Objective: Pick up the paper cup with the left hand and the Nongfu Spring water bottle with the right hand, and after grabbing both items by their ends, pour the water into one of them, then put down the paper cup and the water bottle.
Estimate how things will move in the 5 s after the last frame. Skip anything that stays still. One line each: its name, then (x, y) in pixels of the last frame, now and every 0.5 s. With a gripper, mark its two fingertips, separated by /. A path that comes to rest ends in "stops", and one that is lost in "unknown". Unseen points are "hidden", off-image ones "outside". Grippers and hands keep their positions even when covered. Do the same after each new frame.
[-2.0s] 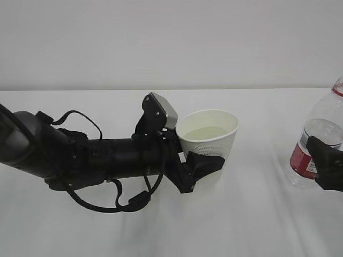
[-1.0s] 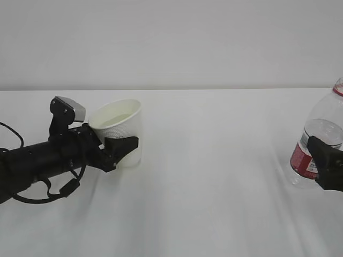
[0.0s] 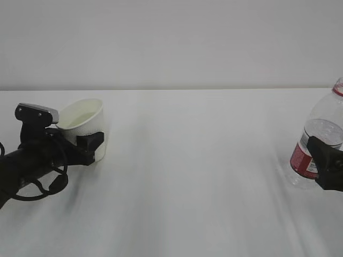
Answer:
white paper cup: (84, 129) (74, 126) (66, 124) (69, 124) (71, 126) (70, 126) (69, 129) (69, 131) (70, 132) (72, 132) (75, 133)
robot's left gripper: (83, 131)/(101, 136) (67, 128)/(87, 130) (64, 128)/(84, 129) (69, 129)/(88, 130) (65, 128)/(91, 130) (65, 127)/(92, 126) (65, 134)/(92, 134) (65, 134)/(93, 135) (67, 142)/(94, 145) (64, 149)/(92, 152) (68, 148)/(93, 152)

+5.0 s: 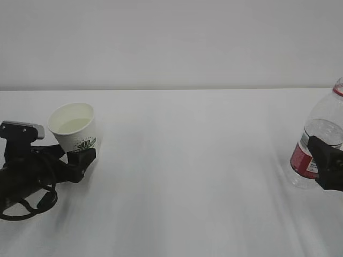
robot's left gripper: (68, 149)/(93, 152) (61, 159)/(86, 163) (58, 157)/(82, 162) (67, 154)/(89, 161) (51, 119)/(74, 125) (33, 85)/(57, 91) (5, 71)/(31, 74) outside outside outside outside
robot's right gripper: (313, 145)/outside (313, 145)/outside (310, 141)/outside (326, 122)/outside outside outside outside outside stops

